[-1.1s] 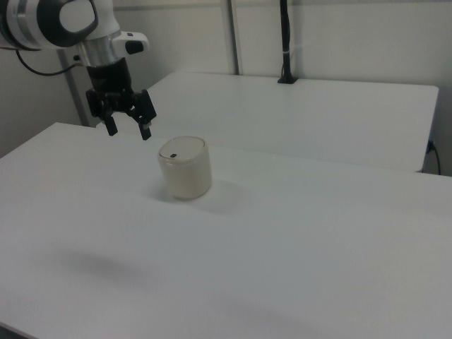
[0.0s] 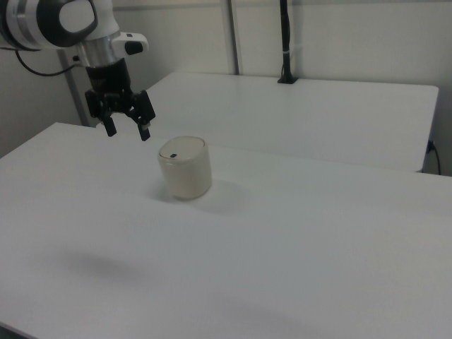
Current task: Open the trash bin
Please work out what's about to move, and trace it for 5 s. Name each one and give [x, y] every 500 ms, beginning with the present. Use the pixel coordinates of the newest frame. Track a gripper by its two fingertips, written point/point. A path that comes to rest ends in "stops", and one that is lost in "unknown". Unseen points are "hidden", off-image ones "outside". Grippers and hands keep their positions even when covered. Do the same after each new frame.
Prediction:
gripper: [145, 139]/[114, 135] [143, 141]/[112, 137] [143, 141]/[112, 137] [143, 140]/[112, 137] [143, 134]/[113, 131] [155, 117]/[126, 114] [173, 107]/[155, 103] [166, 114]/[166, 114] [172, 124]/[172, 124] [174, 139]/[174, 139] [175, 152]/[175, 151]

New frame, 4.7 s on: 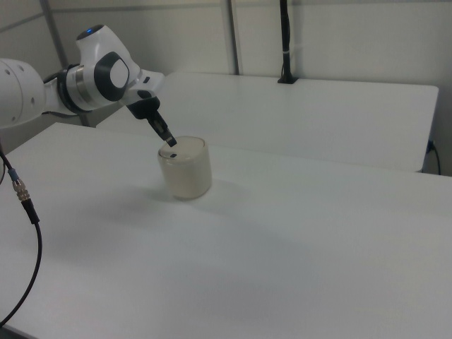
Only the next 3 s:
gripper: [174, 144]/[173, 144] [176, 153]/[176, 153] [176, 151]/[176, 151] [173, 125]/[173, 125] [164, 105]/[164, 105] [133, 106]/[133, 106] [125, 129]/[124, 128]

